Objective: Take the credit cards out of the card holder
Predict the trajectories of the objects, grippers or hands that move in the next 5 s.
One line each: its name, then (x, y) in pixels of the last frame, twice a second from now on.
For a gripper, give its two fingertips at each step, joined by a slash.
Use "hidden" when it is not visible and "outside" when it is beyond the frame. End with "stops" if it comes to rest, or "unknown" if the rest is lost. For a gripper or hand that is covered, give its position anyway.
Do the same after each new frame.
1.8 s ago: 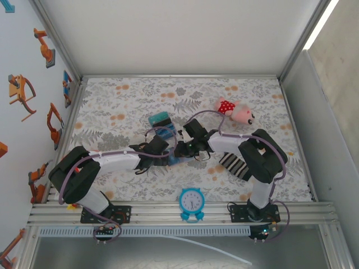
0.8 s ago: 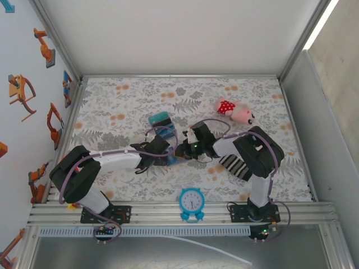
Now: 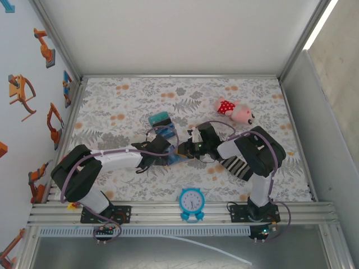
blue credit card: (174, 155) (175, 154) (177, 152) (182, 151) (186, 148) (186, 144) (183, 144) (181, 143) (180, 142) (177, 140) (173, 135)
robot's left gripper: (144, 153)/(163, 155) (144, 153)/(163, 155) (144, 153)/(163, 155) (144, 152)/(163, 154) (149, 142)/(168, 145) (156, 128)/(173, 135) (173, 133)/(183, 144) (181, 144)/(183, 147) (181, 145)/(182, 145) (179, 143)/(179, 143) (171, 136)/(171, 136)
robot's right gripper: (175, 152)/(176, 152) (176, 151)/(177, 151) (180, 151)/(180, 151) (186, 148)/(186, 148) (189, 146)/(189, 146) (190, 141)/(190, 141) (187, 141)/(187, 141) (186, 142)/(186, 142) (186, 139)/(186, 139) (183, 137)/(190, 132) (182, 136)/(187, 131)

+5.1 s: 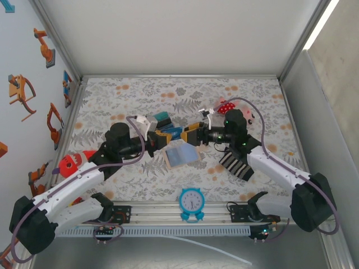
blue credit card: (172, 134) (172, 131) (171, 130) (175, 138) (176, 149) (175, 149) (171, 142) (167, 136) (164, 130) stops
robot's left gripper: (171, 135)/(171, 136) (171, 132)/(171, 132) (163, 127)/(172, 134) (146, 121)/(161, 133) (162, 130)/(172, 143) (172, 141)/(176, 149) (175, 147)/(175, 147) (169, 138)/(169, 138) (160, 128)/(160, 128) (164, 120)/(165, 120) (168, 124)/(168, 124)
robot's right gripper: (181, 134)/(184, 130) (175, 132)/(176, 130) (174, 132)/(174, 132) (179, 140)/(179, 140) (179, 150)/(179, 150) (179, 150)/(179, 150) (178, 150)/(178, 150) (177, 152)/(181, 143) (179, 146)/(186, 139) (181, 144)/(190, 139) (183, 143)/(193, 138)

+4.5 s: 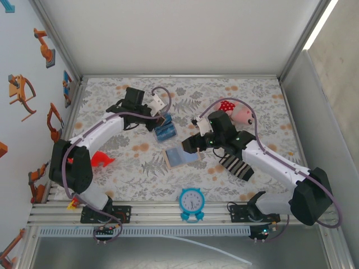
robot's left gripper: (165, 120)/(165, 120) (168, 124)/(168, 125) (167, 129)/(167, 129) (167, 128)/(167, 128) (165, 125)/(165, 125) (165, 126)/(166, 128) (163, 117)/(168, 124) (132, 116)/(151, 124) (109, 131)/(129, 126) (110, 135)/(129, 129) (111, 136)/(130, 130)
robot's right gripper: (181, 144)/(191, 139) (183, 143)/(193, 138) (184, 142)/(194, 138) (183, 143)/(194, 138) (183, 143)/(193, 139) (183, 143)/(193, 139) (184, 145)/(194, 140) (177, 158)/(183, 155) (167, 161)/(176, 156) (169, 164)/(178, 158) (171, 162)/(175, 159)

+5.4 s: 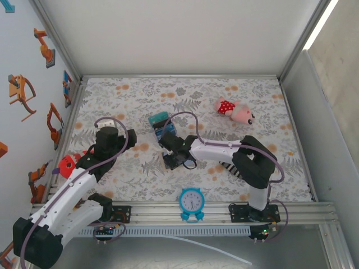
robot's left gripper: (109, 136)/(129, 131) (108, 135)/(127, 129) (111, 136)/(131, 131) (122, 138)/(142, 137) (132, 147)/(153, 148) (140, 154)/(159, 154) (141, 157)/(160, 158) stops
robot's right gripper: (169, 162)/(171, 161) (172, 161)/(175, 159) (182, 157)/(188, 155) (192, 157)/(197, 155) (188, 150)/(194, 149) (179, 158)/(182, 158) (177, 158)/(180, 158) (174, 158)/(177, 158) (174, 160)/(178, 160) (172, 161)/(175, 161) (171, 160)/(173, 160)

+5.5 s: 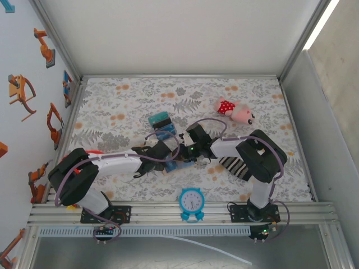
blue credit card: (171, 163) (171, 162) (171, 162) (171, 162) (172, 161) (176, 161) (177, 161) (177, 160) (177, 158) (179, 155) (184, 150)
robot's left gripper: (140, 157)/(159, 159) (140, 157)/(159, 159) (140, 157)/(159, 159) (140, 157)/(159, 159) (141, 157)/(160, 159) (140, 156)/(159, 159) (145, 150)/(164, 153) (151, 151)/(169, 156) stops
robot's right gripper: (171, 158)/(173, 159) (173, 156)/(174, 156) (172, 154)/(173, 155) (172, 155)/(173, 155) (175, 156)/(175, 156) (180, 156)/(180, 156) (181, 155)/(181, 155) (180, 154)/(180, 154) (176, 152)/(178, 153) (177, 157)/(177, 157) (185, 147)/(185, 147)

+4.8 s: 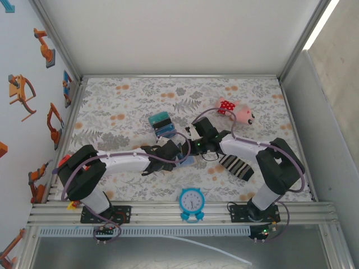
blue credit card: (181, 153) (183, 149) (181, 148) (176, 143) (171, 137) (167, 132) (169, 127) (171, 127) (170, 131) (171, 140) (173, 144)
robot's left gripper: (151, 154)/(169, 159) (148, 140)/(168, 145) (162, 136)/(177, 146) (176, 150)/(177, 152) (173, 148)/(173, 148) (162, 134)/(162, 134) (166, 129)/(166, 130) (166, 128)/(167, 129) (149, 119)/(163, 129) (168, 129)/(175, 136) (172, 134)/(176, 140)
robot's right gripper: (181, 151)/(181, 151) (188, 145)/(188, 145) (183, 146)/(183, 146) (182, 152)/(182, 152) (183, 150)/(187, 144) (182, 143)/(189, 137) (175, 134)/(178, 129) (175, 128)/(175, 128) (174, 133)/(174, 133) (174, 142)/(174, 142) (177, 145)/(177, 145)

